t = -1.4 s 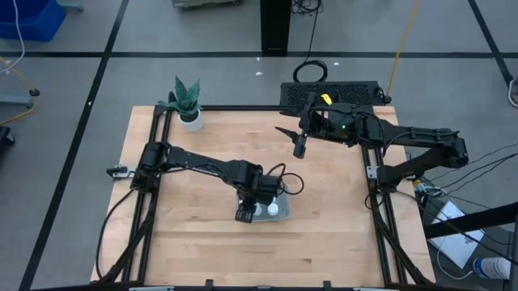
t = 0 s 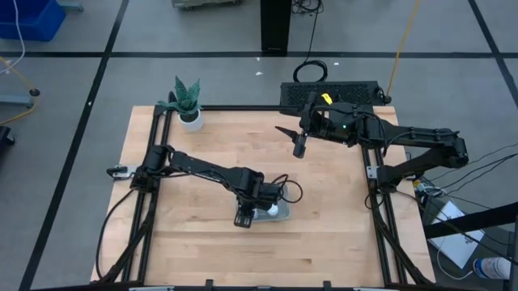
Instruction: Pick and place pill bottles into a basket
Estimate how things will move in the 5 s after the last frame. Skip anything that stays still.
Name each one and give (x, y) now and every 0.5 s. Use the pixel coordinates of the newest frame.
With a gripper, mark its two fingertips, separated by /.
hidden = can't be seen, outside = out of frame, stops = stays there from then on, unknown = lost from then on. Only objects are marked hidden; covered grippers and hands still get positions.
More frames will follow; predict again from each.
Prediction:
robot's left gripper: (250, 205)/(248, 214) (256, 201)/(252, 218) (265, 189)/(259, 207) (234, 147)/(233, 169) (207, 146)/(208, 166) (206, 154)/(208, 170) (210, 158)/(212, 173) (208, 154)/(212, 166) (202, 152)/(205, 165) stops
robot's right gripper: (276, 125)/(280, 113) (276, 125)/(280, 113) (295, 125)/(299, 111) (342, 127)/(345, 113) (359, 133)/(362, 121) (344, 140)/(347, 130) (328, 151)/(332, 142) (326, 152)/(330, 143) (323, 160)/(326, 150) (322, 174)/(322, 164) (323, 175)/(322, 165)

